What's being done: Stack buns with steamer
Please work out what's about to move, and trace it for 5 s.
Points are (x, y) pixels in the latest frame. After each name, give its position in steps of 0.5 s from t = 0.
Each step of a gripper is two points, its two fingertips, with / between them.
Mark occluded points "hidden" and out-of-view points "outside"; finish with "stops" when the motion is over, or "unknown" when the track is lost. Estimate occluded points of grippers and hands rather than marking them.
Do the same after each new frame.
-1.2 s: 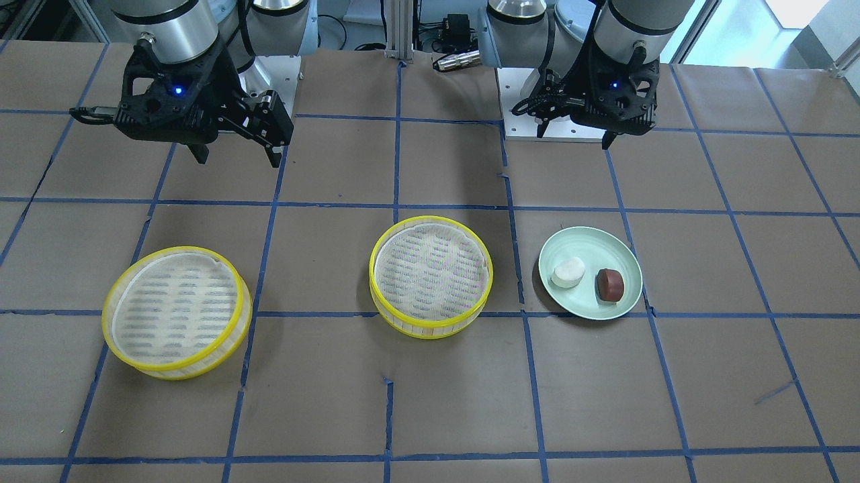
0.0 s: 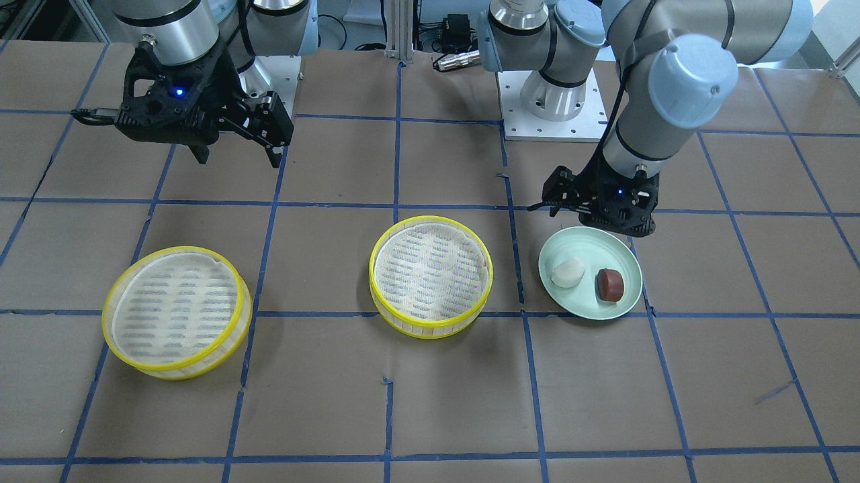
white bun: (568, 272) hidden hidden hidden hidden hidden hidden (431, 293) (430, 302) stops
robot's left gripper: (605, 235)/(553, 224) (596, 261)/(549, 251) (597, 273)/(552, 265) (587, 279)/(557, 274) (576, 281)/(571, 280) (531, 272)/(528, 272) (453, 257)/(447, 257) (464, 258)/(427, 261) (562, 286)/(512, 279) (629, 292)/(583, 277) (626, 297)/(584, 284)
robot's right gripper: (277, 162)/(211, 159) (277, 162)/(211, 158) (277, 163)/(211, 159) (274, 163)/(208, 159) (275, 160)/(209, 156) (243, 179)/(180, 170) (167, 222)/(108, 214) (122, 279)/(68, 279) (125, 302)/(81, 303) (116, 304)/(102, 304) (105, 305)/(100, 305)

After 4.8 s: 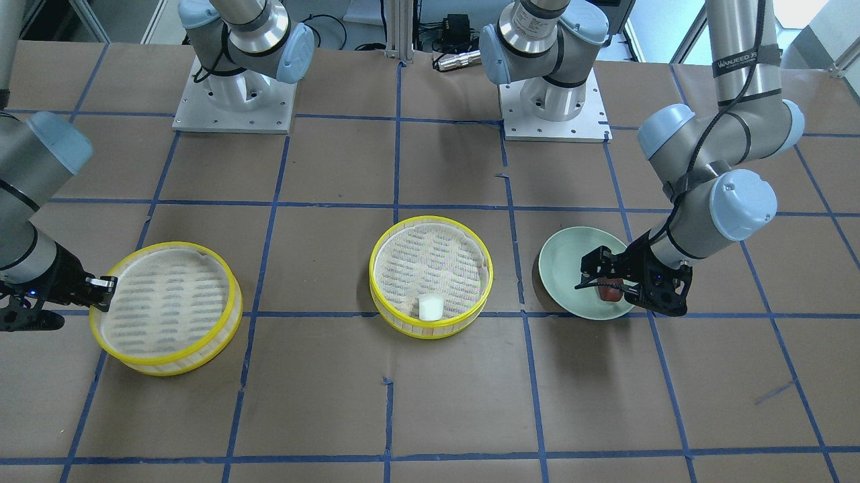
brown bun: (610, 284) (610, 284) (610, 284) hidden hidden hidden hidden (455, 282) (450, 285) stops
yellow-rimmed steamer tray: (167, 307) (227, 300) (293, 290) (419, 266) (425, 263) (430, 260) stops
robot's left gripper: (627, 294)/(584, 280) (625, 299)/(584, 286) (611, 287)/(598, 284) (605, 275)/(601, 274) (590, 254)/(587, 253) (543, 249)/(539, 249) (490, 248)/(486, 248) (485, 255)/(456, 255) (540, 261)/(486, 255) (613, 212)/(553, 200) (625, 138)/(562, 126)
robot's right gripper: (107, 305)/(103, 305) (139, 299)/(134, 299) (274, 274)/(269, 274) (357, 253)/(352, 252) (369, 250)/(365, 250) (372, 248)/(368, 248) (381, 249)/(353, 246) (347, 230)/(292, 223) (297, 159)/(233, 154) (283, 124)/(214, 120) (280, 119)/(209, 118)

